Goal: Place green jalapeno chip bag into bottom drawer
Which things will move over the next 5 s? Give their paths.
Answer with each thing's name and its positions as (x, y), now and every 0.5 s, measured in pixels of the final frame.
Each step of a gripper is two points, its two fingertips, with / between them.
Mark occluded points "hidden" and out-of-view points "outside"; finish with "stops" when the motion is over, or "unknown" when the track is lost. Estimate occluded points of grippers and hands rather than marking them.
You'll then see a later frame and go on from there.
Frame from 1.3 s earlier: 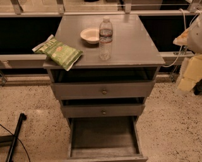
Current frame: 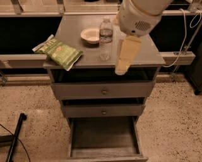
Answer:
green jalapeno chip bag: (59, 53) (59, 53) (59, 53) (59, 53) (59, 53) (59, 53) (59, 53) (58, 52) (56, 51) (50, 49) (52, 56)
robot gripper: (120, 73)/(115, 22) (105, 73)/(101, 24) (90, 72)/(87, 25) (77, 71)/(75, 28) (70, 69)/(70, 30) (65, 69)/(66, 33) (60, 70)/(62, 37) (59, 69)/(61, 42) (57, 66)/(59, 47) (55, 61)/(56, 45) (59, 67)/(59, 51)

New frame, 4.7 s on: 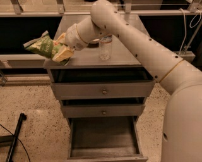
green jalapeno chip bag: (48, 49) (55, 60) (66, 75) (80, 89) (91, 100) (96, 103) (97, 105) (101, 110) (110, 123) (111, 129) (110, 132)
robot gripper: (54, 60)/(55, 44) (62, 70)/(61, 54) (74, 84)/(71, 68) (88, 96)/(84, 82) (98, 106)/(95, 93) (102, 110)/(99, 98) (103, 111)/(100, 100) (107, 116)/(104, 106) (115, 129)/(111, 119) (116, 135)/(113, 125) (115, 137)/(113, 128)

